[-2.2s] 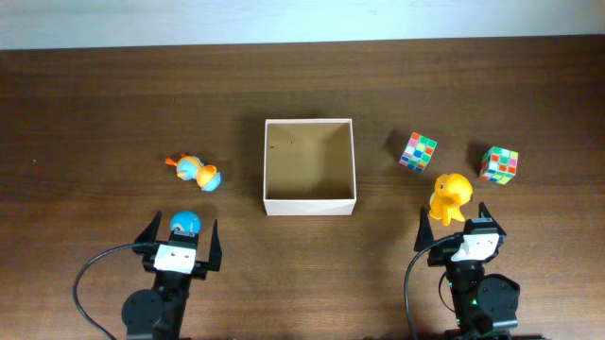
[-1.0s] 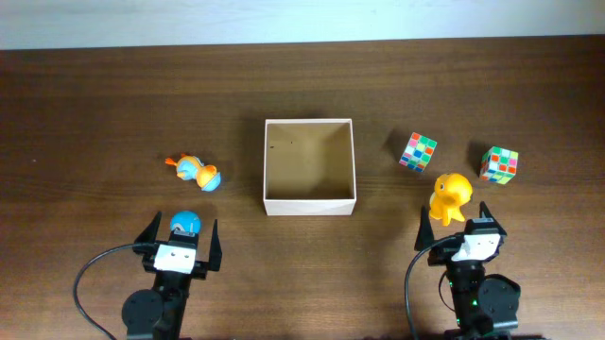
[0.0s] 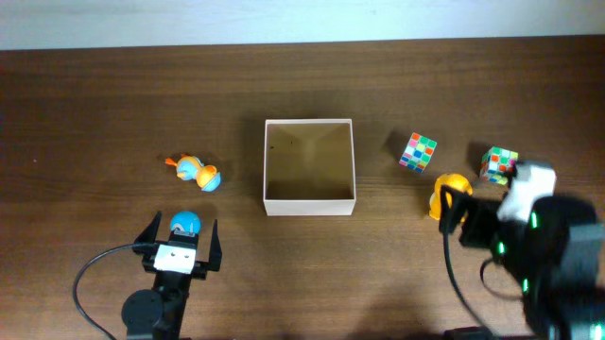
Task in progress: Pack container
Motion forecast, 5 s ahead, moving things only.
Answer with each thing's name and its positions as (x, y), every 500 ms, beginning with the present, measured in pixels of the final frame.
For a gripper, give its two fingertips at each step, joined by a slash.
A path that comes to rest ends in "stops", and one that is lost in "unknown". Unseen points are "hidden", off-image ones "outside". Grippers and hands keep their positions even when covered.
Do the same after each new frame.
robot's right gripper: (441, 184)/(495, 192) (427, 153)/(473, 171) (515, 152)/(559, 186) (489, 160)/(529, 188) (511, 143)/(558, 167) (495, 140)/(540, 155) (487, 136)/(530, 139) (470, 162)/(510, 166) (478, 166)/(508, 170) (482, 171)/(512, 175) (485, 165)/(513, 168)

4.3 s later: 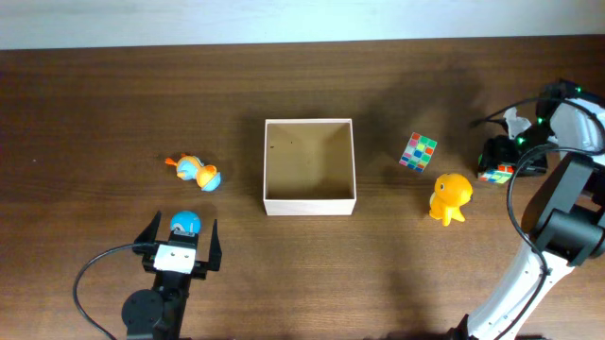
multicoloured puzzle cube: (497, 165) (500, 165) (502, 164) (504, 157) (504, 117) (442, 84) (347, 111) (279, 132) (291, 137) (285, 136) (280, 140)
robot's right gripper: (481, 172)/(511, 176) (484, 166)/(513, 170) (489, 165)/(509, 167) (491, 159)/(511, 163) (496, 107)/(515, 113) (409, 75)/(423, 75) (291, 116)/(304, 108) (271, 130)/(292, 121) (280, 135)/(302, 135) (271, 133)/(293, 134) (268, 140)/(289, 141)

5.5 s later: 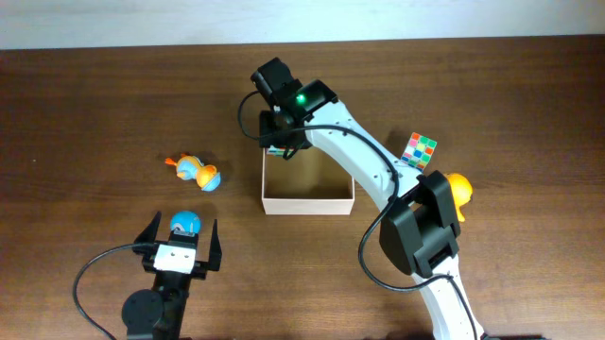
multicoloured puzzle cube: (280, 139) (285, 136) (287, 134) (292, 131) (293, 131) (289, 132) (285, 135) (280, 146) stops
robot's right gripper: (270, 138)/(291, 139) (273, 135)/(294, 136) (272, 132)/(294, 131) (284, 130)/(306, 129) (284, 130)/(305, 129) (278, 133)/(299, 132) (276, 134)/(297, 132) (269, 143)/(296, 140) (272, 144)/(295, 141) (302, 133)/(313, 132) (302, 131)/(313, 129)

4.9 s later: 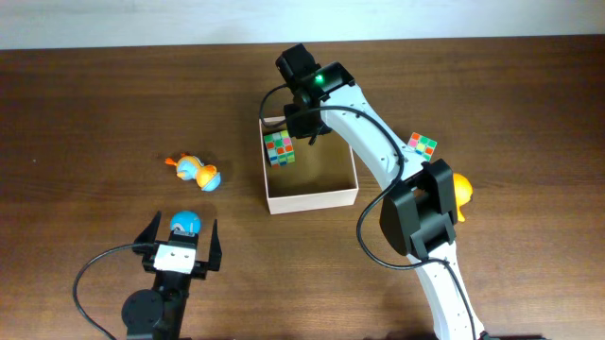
white open cardboard box: (309, 163) (309, 163) (308, 163) (306, 164) (304, 164) (304, 164) (304, 164) (308, 160) (312, 155) (317, 151) (320, 149)
multicoloured puzzle cube: (279, 148) (279, 148) (278, 151) (275, 153) (272, 153) (272, 153) (272, 153) (275, 149) (280, 144) (286, 139) (288, 137)
robot's right gripper: (302, 131)/(313, 129) (303, 137)/(314, 135) (298, 144)/(308, 142) (289, 148)/(299, 146) (298, 145)/(308, 143) (316, 141)/(326, 140) (320, 139)/(326, 139) (318, 132)/(325, 133) (336, 124)/(341, 126) stops

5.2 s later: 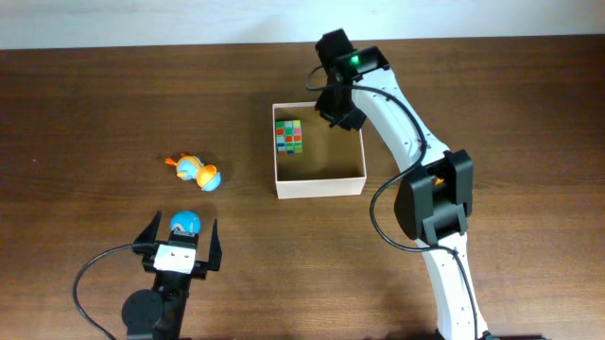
multicoloured puzzle cube: hidden (418, 152) (418, 152) (418, 152) (418, 152) (417, 152) (414, 152) (413, 141) (408, 91) (368, 90) (322, 116)
robot's right gripper: (333, 120)/(342, 124) (330, 98)/(373, 110) (417, 102)/(459, 121) (403, 136)/(439, 152) (399, 148)/(434, 163) (399, 147)/(429, 159) (403, 148)/(424, 156) (403, 142)/(425, 148) (398, 89)/(421, 93) (337, 87)/(358, 86) (309, 117)/(332, 113)

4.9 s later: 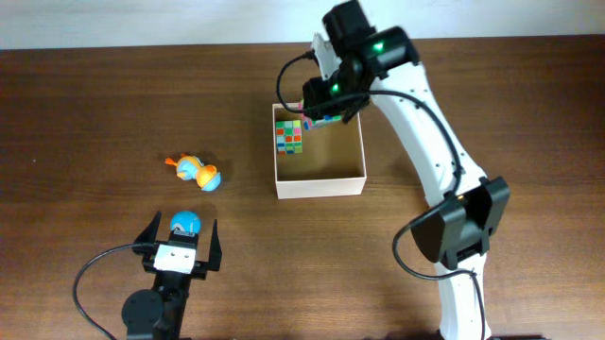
multicoloured puzzle cube: (321, 112) (323, 127) (319, 126) (317, 129) (316, 131) (314, 136) stops
robot's right gripper: (307, 113)/(330, 108) (312, 124)/(334, 122) (309, 125)/(330, 123) (305, 130)/(325, 127) (301, 130)/(331, 127) (306, 140)/(337, 137) (323, 119)/(341, 115) (330, 123)/(337, 121) (328, 129)/(336, 127) stops

